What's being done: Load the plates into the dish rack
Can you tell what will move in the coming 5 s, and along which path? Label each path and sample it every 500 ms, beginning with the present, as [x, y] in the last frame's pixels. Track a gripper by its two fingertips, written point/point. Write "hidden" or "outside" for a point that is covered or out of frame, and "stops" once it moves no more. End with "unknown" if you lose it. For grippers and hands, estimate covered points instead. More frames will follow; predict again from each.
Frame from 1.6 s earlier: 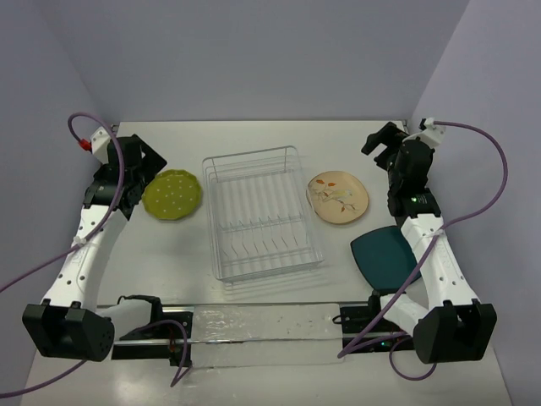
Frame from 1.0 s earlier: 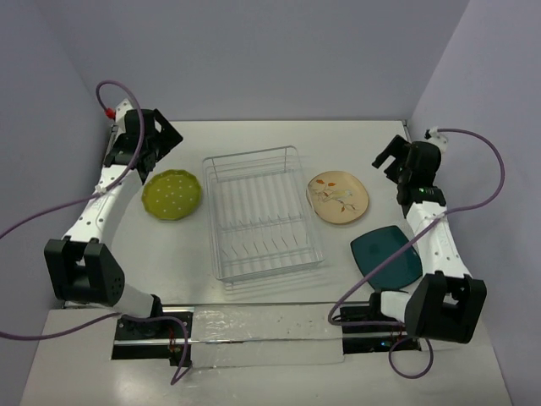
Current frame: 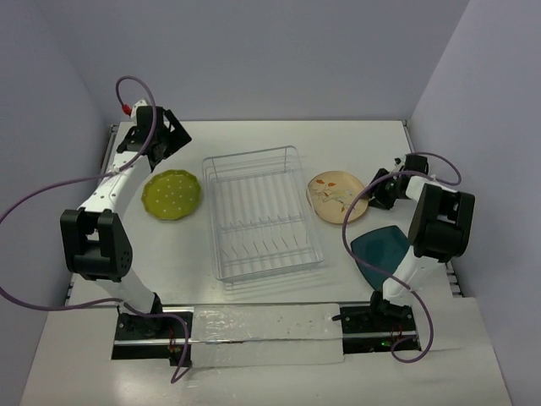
beige plate with bird pattern: [337, 197] [343, 187] [348, 177] [346, 170] [332, 172] [316, 181] [307, 196] [301, 204] [298, 211] [295, 217] [291, 224]
robot's left gripper: [163, 154]/[186, 138] [164, 151]/[187, 136] [191, 141]/[217, 133] [218, 133]/[243, 129] [219, 134]/[246, 129] [193, 142]/[220, 132] [184, 154]/[211, 141] [178, 160]/[205, 146] [175, 165]/[201, 149] [167, 173]/[193, 156] [166, 180]/[192, 163]
robot's right gripper: [359, 197]/[368, 203] [358, 198]/[360, 199] [373, 178]/[374, 179] [374, 171]/[374, 173] [367, 157]/[368, 158] [342, 169]/[343, 169] [327, 178]/[328, 177] [313, 184]/[314, 184] [296, 193]/[297, 192] [293, 208]/[297, 205] [277, 225]/[293, 214]

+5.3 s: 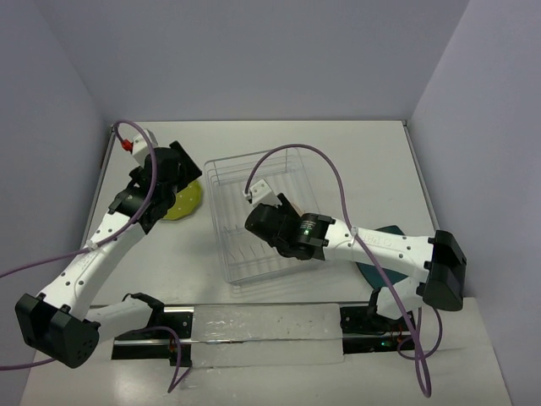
green dotted plate: [172, 195] [172, 195] [172, 195] [172, 195] [170, 192] [167, 194] [168, 209] [168, 213] [168, 217] stops
robot's left gripper: [166, 181]/[192, 164] [165, 183]/[190, 165] [143, 196]/[163, 172] [144, 229]/[155, 205] [158, 220]/[159, 216] [156, 214]/[156, 214] [155, 229]/[155, 229] [158, 236]/[158, 236] [158, 233]/[158, 233] stops
robot's right gripper: [272, 226]/[288, 215] [264, 232]/[281, 218] [253, 219]/[274, 202] [306, 153]/[331, 152] [293, 158]/[317, 148] [242, 212]/[249, 181] [198, 242]/[194, 212] [171, 241]/[194, 220] [171, 211]/[201, 214] [173, 217]/[199, 228] [164, 216]/[189, 230]

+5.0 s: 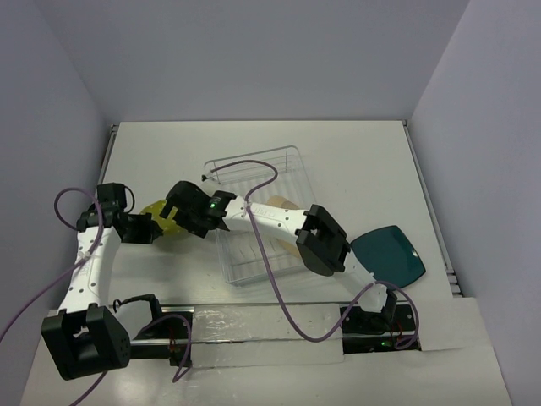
beige plate with bird pattern: [290, 227] [290, 227] [290, 227] [290, 227] [290, 227] [290, 227] [291, 225] [292, 225] [294, 224] [297, 223] [300, 221]
green dotted plate: [167, 217] [165, 218] [160, 219] [147, 197] [215, 165] [229, 195] [232, 219] [247, 215] [261, 213] [268, 211] [271, 210]
robot's left gripper: [161, 232]/[161, 232] [162, 229]/[162, 229] [162, 227]/[162, 227] [119, 192]/[128, 160] [116, 200]/[130, 170] [117, 206]/[133, 177] [117, 208]/[135, 180] [119, 207]/[136, 179] [122, 205]/[139, 178] stops
robot's right gripper: [164, 216]/[189, 230] [169, 218]/[187, 230] [176, 228]/[180, 231] [166, 207]/[172, 206] [239, 158]/[246, 155] [239, 198]/[244, 195] [232, 218]/[237, 215] [248, 211]/[253, 209] [266, 207]/[270, 205] [272, 200]/[277, 198] [276, 201]/[280, 199]

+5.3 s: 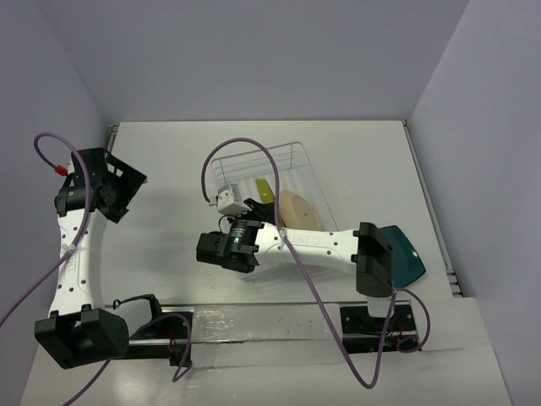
green dotted plate: [273, 210] [275, 225] stops
dark teal square plate: [387, 259] [387, 259] [387, 259] [387, 259] [387, 259] [387, 259] [386, 258] [376, 250] [369, 241] stops
robot's left gripper: [127, 208]/[144, 181] [126, 208]/[144, 182] [127, 208]/[144, 182] [116, 186]/[135, 159] [121, 163]/[138, 137] [144, 134]/[164, 112] [139, 109]/[160, 88] [140, 116]/[162, 95] [157, 125]/[180, 108] [155, 98]/[181, 88] [147, 92]/[175, 86]
robot's right gripper: [271, 204]/[275, 202] [272, 219]/[276, 216] [242, 231]/[266, 218] [260, 191]/[293, 187] [376, 193]/[396, 217] [425, 237]/[429, 267] [414, 255]/[413, 283] [404, 237]/[403, 264] [393, 225]/[398, 250] [390, 224]/[396, 245] [395, 213]/[404, 233]

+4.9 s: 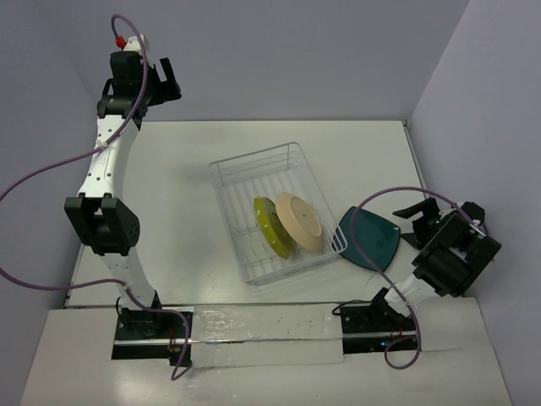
dark teal square plate: [367, 239] [367, 239] [367, 239] [367, 239] [367, 239] [364, 239] [393, 204] [392, 168] [357, 128] [287, 125] [236, 164]
robot's left gripper: [150, 94]/[178, 88] [147, 76]/[175, 71] [142, 84]/[169, 79] [142, 91]/[169, 86] [140, 93]/[167, 88] [138, 96]/[166, 92] [134, 99]/[162, 93] [125, 93]/[153, 83] [131, 116]/[157, 100] [128, 156]/[150, 133] [125, 187]/[142, 158]
robot's right gripper: [395, 213]/[402, 234] [394, 219]/[410, 234] [386, 226]/[400, 236] [385, 226]/[394, 236] [387, 234]/[392, 239] [387, 237]/[389, 239] [415, 202]/[417, 202] [412, 163]/[413, 163] [380, 121]/[381, 121] [305, 117]/[306, 116] [250, 153]/[251, 152]

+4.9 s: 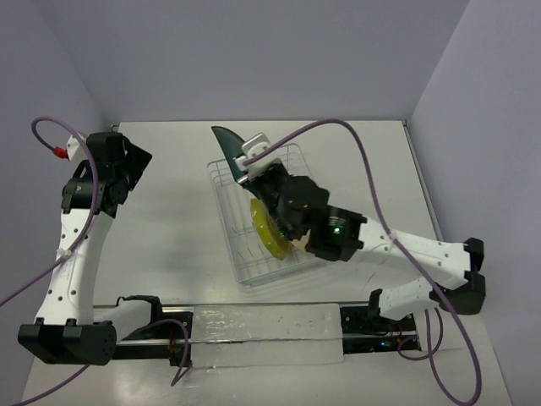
dark teal square plate: [237, 162] [232, 177] [224, 201] [221, 213] [225, 217] [232, 216] [227, 229] stops
robot's left gripper: [126, 185]/[143, 157] [120, 199]/[138, 171] [118, 206]/[137, 178] [117, 212]/[138, 184] [118, 215]/[140, 189] [117, 215]/[141, 190] [116, 216]/[140, 191] [114, 217]/[139, 193] [114, 216]/[140, 192] [113, 210]/[140, 187] [114, 203]/[141, 181]
robot's right gripper: [253, 151]/[254, 150] [231, 171]/[232, 170] [219, 190]/[220, 190] [214, 203]/[215, 203] [220, 206]/[221, 205] [230, 212]/[231, 211] [224, 236]/[236, 233] [220, 245]/[248, 242] [209, 263]/[243, 254] [225, 205]/[256, 199] [363, 177]/[388, 194]

